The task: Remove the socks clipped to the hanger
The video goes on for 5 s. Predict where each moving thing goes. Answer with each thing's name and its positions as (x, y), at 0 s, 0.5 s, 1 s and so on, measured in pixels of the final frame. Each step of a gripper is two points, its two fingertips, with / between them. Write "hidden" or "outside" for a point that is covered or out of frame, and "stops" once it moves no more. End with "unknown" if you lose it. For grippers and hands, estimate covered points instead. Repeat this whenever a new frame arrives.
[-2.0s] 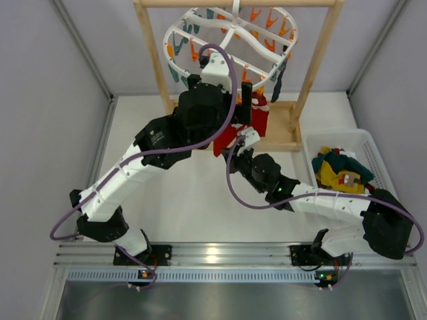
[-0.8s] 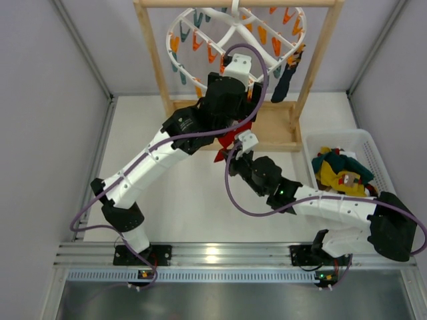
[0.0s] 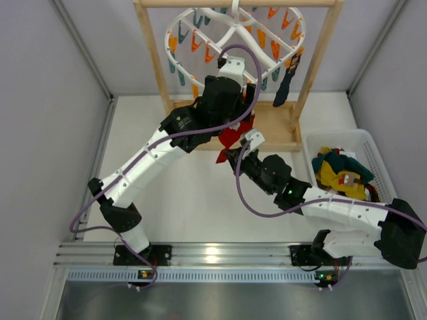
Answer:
red Santa sock: (229, 136) (229, 136) (228, 137) (227, 139) (228, 139) (233, 147) (254, 172) (321, 154) (344, 162) (350, 174) (357, 181)
robot's left gripper: (223, 99)/(247, 104) (219, 100)/(244, 104) (220, 100)/(241, 104) (223, 97)/(239, 101) (228, 98)/(236, 99) (227, 97)/(234, 99) (225, 99)/(233, 101) (210, 96)/(230, 99) (195, 104)/(222, 108) (167, 113)/(195, 116) (150, 127)/(178, 130)
robot's right gripper: (224, 150)/(225, 150) (226, 149)/(226, 149) (224, 152)/(224, 152) (222, 154)/(222, 154) (222, 155)/(222, 155) (233, 161)/(233, 161) (255, 157)/(256, 157) (336, 141)/(336, 141) (339, 159)/(356, 172) (342, 135)/(365, 150) (261, 140)/(279, 134)

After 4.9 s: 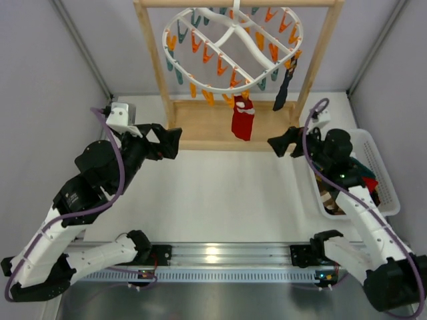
red Santa sock: (243, 118) (245, 119) (243, 122) (238, 128) (225, 129) hidden (209, 129) (209, 129) (207, 132) (209, 149) (219, 175)
navy Santa sock: (285, 85) (286, 85) (286, 86) (286, 86) (285, 91) (285, 107) (284, 101) (283, 99) (284, 103) (285, 102) (284, 98)
white round clip hanger: (233, 50) (233, 50) (233, 50) (233, 50) (235, 48) (241, 46) (236, 45) stops
robot's left gripper: (151, 125)/(180, 129) (148, 131)/(176, 136) (155, 124)/(184, 128) (177, 89)/(209, 90) (211, 95)/(248, 102) (204, 99)/(234, 103) (195, 95)/(221, 96) (204, 97)/(224, 99) (209, 99)/(226, 102) (213, 96)/(220, 97) (214, 97)/(222, 98)
robot's right gripper: (270, 138)/(289, 135) (243, 138)/(259, 129) (239, 133)/(239, 133) (229, 143)/(229, 143) (209, 152)/(209, 152) (207, 153)/(207, 153) (203, 155)/(203, 155) (202, 156)/(202, 156) (200, 156)/(200, 156) (198, 158)/(198, 158) (218, 173)/(218, 173)

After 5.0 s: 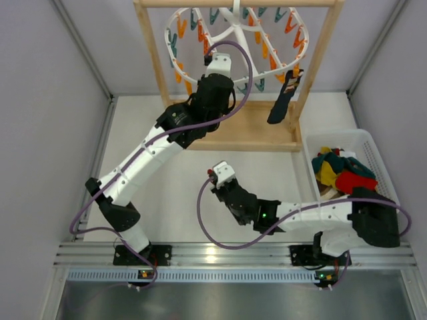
red Santa sock: (214, 177) (306, 155) (336, 155) (337, 157) (339, 159) hidden hidden hidden (340, 159) stops
navy Santa sock: (284, 97) (284, 101) (284, 99) (284, 101) (284, 101) (284, 98) (283, 100) (275, 99) (274, 101) (265, 119) (244, 129)
robot's left gripper: (214, 97)/(222, 97) (205, 110)/(233, 114) (175, 133)/(203, 136) (153, 144)/(181, 148) (135, 156)/(164, 157) (138, 162)/(166, 163) (140, 162)/(168, 163) (140, 161)/(168, 162) (142, 155)/(169, 154) (170, 126)/(197, 125) (216, 99)/(249, 105)
robot's right gripper: (215, 173)/(215, 173) (307, 148)/(307, 148) (341, 144)/(341, 144) (327, 159)/(338, 166) (332, 120)/(354, 132) (277, 121)/(294, 118) (271, 119)/(286, 116) (270, 111)/(271, 111) (267, 117)/(267, 117) (254, 140)/(254, 140) (234, 151)/(234, 151)

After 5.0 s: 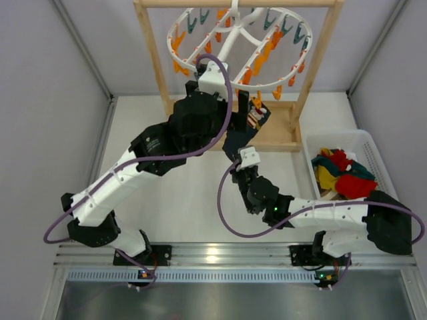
navy Santa sock: (245, 129) (227, 132) (220, 131) (215, 134) (208, 177) (298, 147) (345, 136) (349, 146) (352, 151) stops
robot's left gripper: (215, 100)/(247, 107) (217, 94)/(249, 99) (211, 97)/(238, 100) (218, 97)/(228, 98) (219, 97)/(228, 98) (208, 107)/(236, 112) (167, 133)/(196, 137) (147, 154)/(176, 155) (122, 155)/(149, 147) (132, 152)/(158, 148) (122, 163)/(149, 160)
robot's right gripper: (235, 152)/(235, 152) (218, 153)/(218, 153) (208, 156)/(208, 156) (204, 159)/(204, 159) (215, 165)/(215, 165) (303, 141)/(303, 141) (349, 132)/(349, 132) (337, 161)/(342, 167) (350, 132)/(370, 150) (319, 134)/(349, 138) (322, 152)/(353, 153)

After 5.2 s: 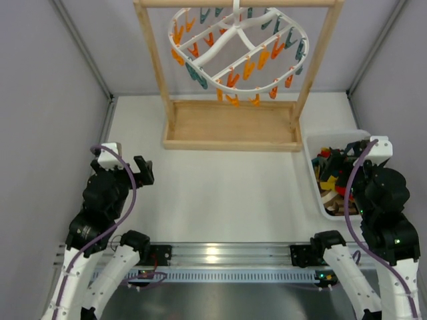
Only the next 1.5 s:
robot's right gripper: (322, 157)/(353, 157) (324, 164)/(355, 164) (324, 166)/(355, 168) (324, 166)/(355, 168)

